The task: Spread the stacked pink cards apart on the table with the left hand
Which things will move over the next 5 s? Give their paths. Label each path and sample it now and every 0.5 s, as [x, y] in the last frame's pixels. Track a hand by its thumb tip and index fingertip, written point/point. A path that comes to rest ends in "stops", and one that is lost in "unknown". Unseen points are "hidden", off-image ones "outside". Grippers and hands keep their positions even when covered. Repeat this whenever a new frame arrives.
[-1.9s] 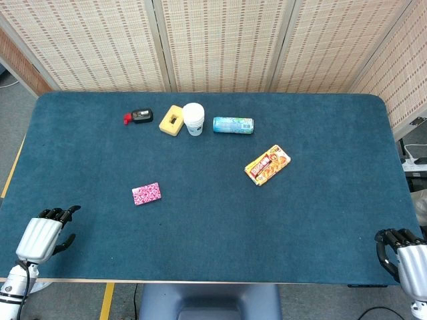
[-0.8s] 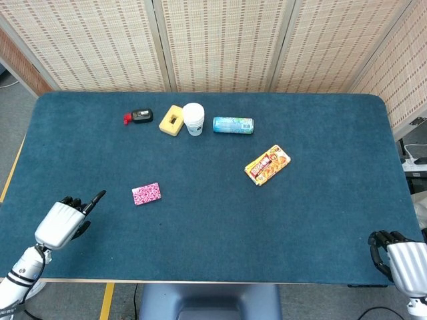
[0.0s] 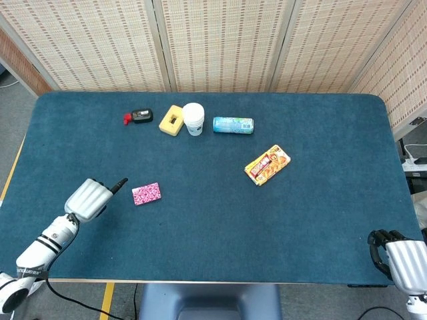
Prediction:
left robot hand: [106, 207]/[127, 179] [121, 208]/[141, 179] [135, 209]/[149, 183] [138, 208]/[151, 179] [143, 208]/[155, 178] [146, 203]/[155, 179] [149, 205]/[158, 174] [148, 205]/[158, 173] [143, 207]/[149, 177] [141, 208]/[143, 177] [142, 203]/[146, 181]

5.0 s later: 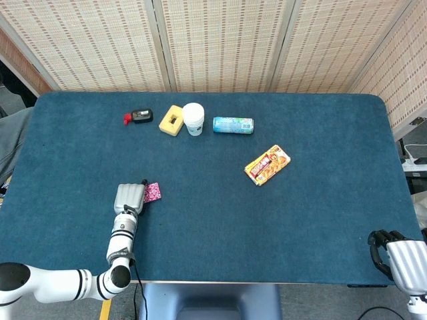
pink patterned card: [147, 194] [147, 194] [148, 194] [147, 193] [130, 191] [112, 193] [106, 197] stops
left robot hand: [142, 203]/[146, 181] [141, 202]/[145, 181] [142, 202]/[145, 181] [141, 202]/[145, 180] [125, 203]/[127, 178] [107, 205]/[109, 181] [101, 208]/[103, 180] [99, 211]/[101, 177] [123, 210]/[127, 179] [135, 209]/[138, 178] [140, 210]/[141, 175]

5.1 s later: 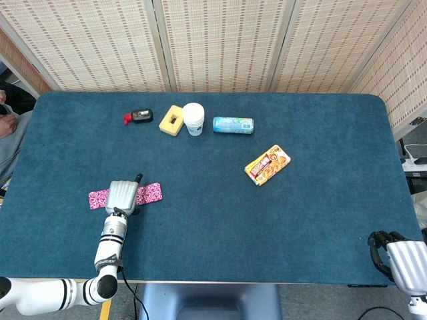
pink patterned card: [148, 194] [148, 194] [148, 194] [148, 194] [148, 194] [149, 194] [150, 195] [151, 195] [140, 198] [117, 209] [108, 217]
left robot hand: [140, 210]/[141, 174] [145, 212]/[146, 177] [144, 208]/[146, 179] [144, 207]/[145, 179] [144, 206]/[145, 177] [144, 205]/[144, 179] [145, 206]/[146, 180] [146, 206]/[147, 179] [135, 209]/[135, 181] [112, 221]/[111, 196] [104, 230]/[102, 204]

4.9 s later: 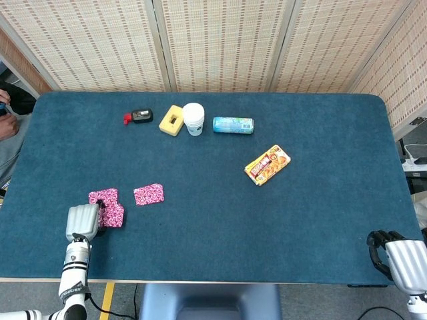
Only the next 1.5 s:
pink patterned card: [109, 215] [105, 223] stops
left robot hand: [105, 229]/[103, 203] [100, 236]/[98, 209] [99, 237]/[96, 205] [98, 229]/[97, 203]

